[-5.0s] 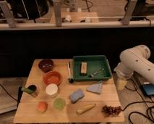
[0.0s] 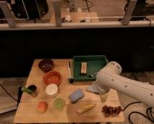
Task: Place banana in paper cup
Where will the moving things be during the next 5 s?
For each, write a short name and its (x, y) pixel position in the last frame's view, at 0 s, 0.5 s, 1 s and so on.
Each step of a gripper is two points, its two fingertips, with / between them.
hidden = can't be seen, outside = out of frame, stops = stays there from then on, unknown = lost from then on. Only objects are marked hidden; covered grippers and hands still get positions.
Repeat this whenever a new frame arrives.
yellow banana: (86, 109) (86, 109) (86, 109) (86, 109) (86, 109) (86, 108) (85, 107) (85, 107) (85, 106) (84, 105) (84, 104)
robot's right gripper: (102, 101)/(93, 84) (99, 103)/(90, 87) (97, 106)/(88, 90) (96, 107)/(87, 92) (95, 110)/(87, 94) (94, 112)/(87, 95) (92, 114)/(87, 97) (90, 113)/(86, 100) (89, 108)/(88, 105) (91, 105)/(91, 103) (90, 103)/(89, 101)

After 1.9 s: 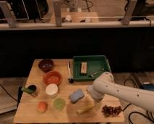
yellow banana: (86, 109) (86, 108) (85, 108) (85, 107) (85, 106) (85, 105) (84, 104) (82, 103) (79, 101) (75, 99) (72, 98)
robot's right gripper: (96, 109)/(87, 93) (94, 112)/(87, 95) (92, 114)/(87, 97) (90, 114)/(85, 99) (90, 110)/(88, 104) (91, 105)/(90, 104) (90, 104)/(90, 103) (89, 101)/(89, 100) (86, 98)/(86, 97) (83, 96)/(82, 95) (79, 94)/(79, 93)

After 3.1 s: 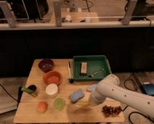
yellow banana: (84, 104) (81, 102) (78, 101) (75, 99) (72, 97) (68, 96) (65, 94) (62, 92) (59, 90) (56, 89) (52, 87)
robot's right gripper: (90, 103)/(89, 101) (88, 101)/(88, 99) (86, 98)/(86, 97) (82, 96)/(81, 95) (78, 93)/(78, 92) (74, 91)/(73, 90) (68, 88)/(68, 87) (66, 86)/(65, 85) (63, 83)/(62, 82) (59, 83)/(59, 82) (58, 84)/(57, 83)

